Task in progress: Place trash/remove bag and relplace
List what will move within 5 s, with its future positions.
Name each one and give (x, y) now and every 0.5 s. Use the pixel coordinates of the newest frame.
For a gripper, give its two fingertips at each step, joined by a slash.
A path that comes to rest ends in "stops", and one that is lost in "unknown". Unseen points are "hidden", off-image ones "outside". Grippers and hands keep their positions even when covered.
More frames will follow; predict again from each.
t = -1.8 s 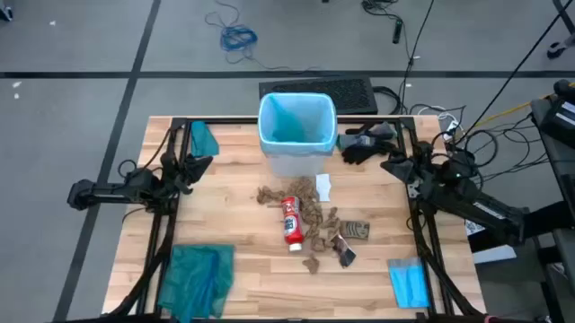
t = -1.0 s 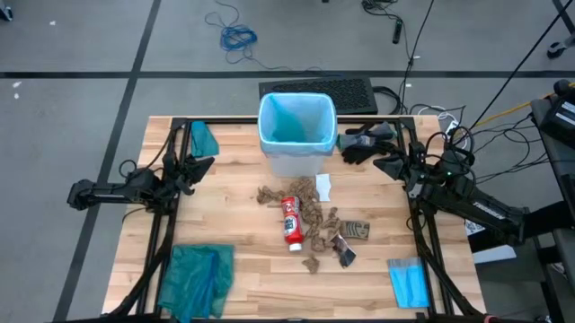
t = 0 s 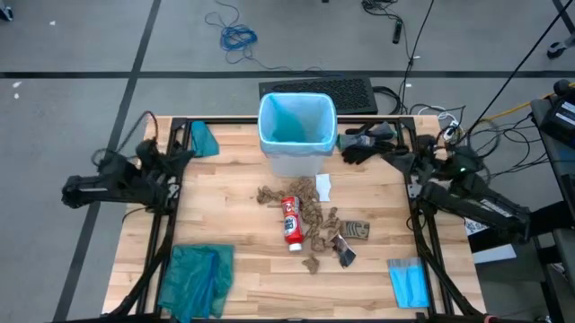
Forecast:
crumpled brown paper scrap: (270, 195) (270, 195) (270, 195) (270, 195) (270, 195) (271, 195) (274, 194) (282, 187) (294, 172) hidden hidden
robot's left gripper: (200, 154)/(200, 154) (204, 140)/(204, 140) (223, 157)/(223, 157) (247, 201)/(247, 201) (247, 195)/(250, 200) (252, 198)/(258, 204) (263, 201)/(269, 205) (276, 209)/(276, 209) (289, 198)/(289, 198) (295, 139)/(295, 139) (296, 130)/(299, 131)
robot's right gripper: (381, 155)/(381, 155) (390, 130)/(390, 130) (374, 134)/(374, 134) (373, 139)/(373, 139) (375, 143)/(375, 143) (376, 144)/(376, 144) (377, 144)/(377, 144) (378, 149)/(378, 149) (386, 154)/(386, 154) stops

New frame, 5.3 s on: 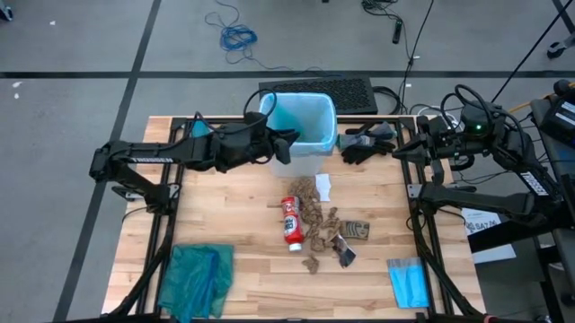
twisted brown paper scrap: (331, 224) (331, 224) (331, 224) (331, 224) (331, 224) (328, 228) (321, 227) (314, 191) (308, 155) (301, 127) (290, 136)
robot's left gripper: (295, 130)/(300, 132) (302, 146)/(306, 150) (296, 161)/(298, 168) (273, 160)/(275, 167) (260, 160)/(262, 167) (256, 170)/(256, 177) (252, 173)/(252, 181) (248, 169)/(249, 177) (249, 167)/(250, 175) (249, 168)/(249, 176) (246, 174)/(247, 182)
robot's right gripper: (389, 155)/(389, 155) (389, 155)/(389, 155) (365, 187)/(365, 187) (347, 200)/(347, 200) (335, 213)/(336, 210) (329, 214)/(333, 209) (320, 215)/(320, 215) (312, 166)/(312, 166) (303, 115)/(303, 115) (302, 115)/(306, 109) (343, 161)/(346, 151)

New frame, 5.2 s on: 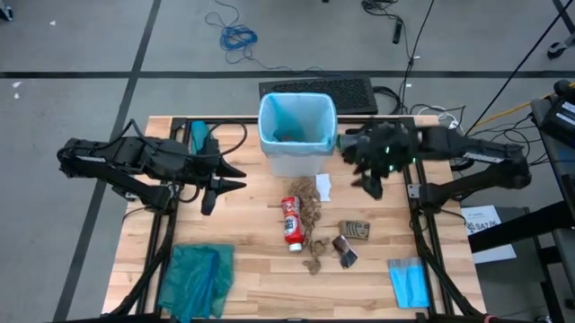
printed cardboard sleeve: (354, 230) (354, 230) (354, 230) (350, 234) (345, 239) (345, 239) (342, 247) (329, 272) (311, 269) (297, 238) (293, 161)
black and white wrapper: (345, 251) (345, 251) (345, 251) (343, 253) (340, 255) (339, 255) (336, 259) (319, 281) (302, 296) (291, 306) (291, 306)
robot's right gripper: (351, 186)/(353, 176) (357, 219)/(360, 210) (358, 224)/(361, 216) (358, 232)/(361, 226) (354, 237)/(354, 237) (348, 230)/(350, 226) (344, 244)/(345, 240) (335, 269)/(335, 268) (311, 281)/(311, 281) (308, 242)/(308, 242) (304, 151)/(304, 151)

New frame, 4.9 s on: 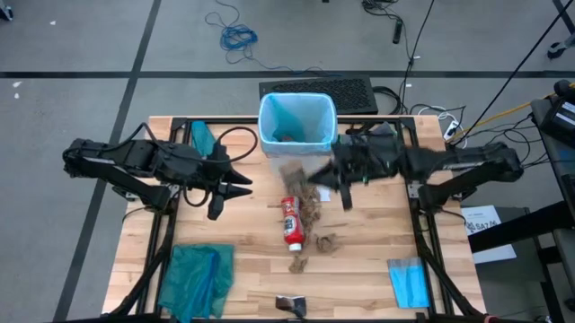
printed cardboard sleeve: (294, 176) (291, 119) (289, 125) (286, 136) (285, 141) stops
black and white wrapper: (291, 306) (291, 306) (291, 306) (291, 306) (291, 306) (291, 306) (291, 306) (291, 306) (295, 306) (299, 303) (300, 296)
robot's left gripper: (253, 182)/(253, 190) (261, 187)/(262, 195) (262, 193)/(263, 201) (273, 242)/(272, 250) (283, 292)/(282, 299) (282, 295)/(282, 302) (282, 297)/(282, 303) (281, 298)/(282, 305) (285, 306)/(286, 312) (287, 310)/(287, 310) (286, 305)/(286, 305)
robot's right gripper: (306, 177)/(306, 177) (301, 119)/(301, 119) (299, 123)/(302, 114) (329, 149)/(330, 141) (343, 183)/(343, 175) (355, 188)/(354, 180) (356, 190)/(354, 182) (356, 190)/(355, 182) (356, 191)/(355, 183) (356, 191)/(355, 183) (358, 196)/(357, 188)

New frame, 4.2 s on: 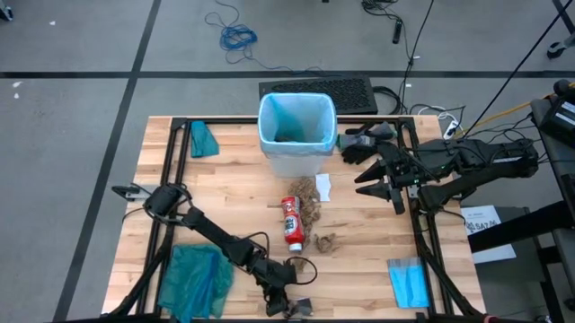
black and white wrapper: (298, 307) (299, 300) (300, 292) (301, 285) (301, 285) (301, 285) (301, 285) (301, 286) (304, 265) (301, 189) (295, 135)
robot's left gripper: (287, 308)/(288, 313) (287, 308)/(287, 308) (287, 300)/(287, 300) (290, 281)/(290, 281) (290, 283)/(290, 285) (284, 283)/(289, 289) (289, 284)/(293, 290) (289, 286)/(293, 292) (295, 288)/(295, 288) (290, 181)/(291, 181) (286, 122)/(286, 122)
robot's right gripper: (356, 191)/(355, 183) (357, 194)/(356, 186) (357, 193)/(356, 185) (355, 189)/(355, 181) (358, 194)/(358, 186) (360, 197)/(360, 188) (360, 195)/(360, 187) (360, 194)/(360, 186) (360, 194)/(360, 186) (356, 185)/(357, 177) (348, 164)/(351, 157)

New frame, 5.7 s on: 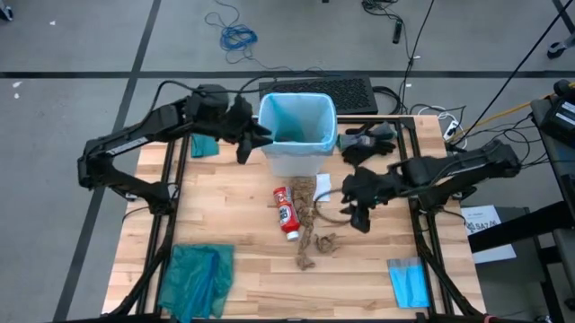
small brown paper wad: (325, 242) (325, 243) (323, 232) (319, 214) (314, 175) (307, 117) (296, 129) (294, 139) stops
robot's left gripper: (270, 134)/(272, 141) (270, 148)/(270, 155) (271, 150)/(271, 158) (269, 152)/(269, 160) (269, 149)/(270, 157) (270, 147)/(271, 155) (269, 147)/(270, 155) (265, 166)/(266, 174) (268, 197)/(270, 205) (270, 214)/(271, 222) (270, 213)/(270, 221)
robot's right gripper: (340, 211)/(342, 203) (334, 236)/(335, 230) (327, 244)/(328, 237) (321, 240)/(321, 240) (322, 169)/(322, 169) (310, 122)/(310, 122) (304, 120)/(309, 110) (324, 155)/(327, 145) (321, 184)/(324, 175) (323, 211)/(327, 205) (318, 211)/(322, 206)

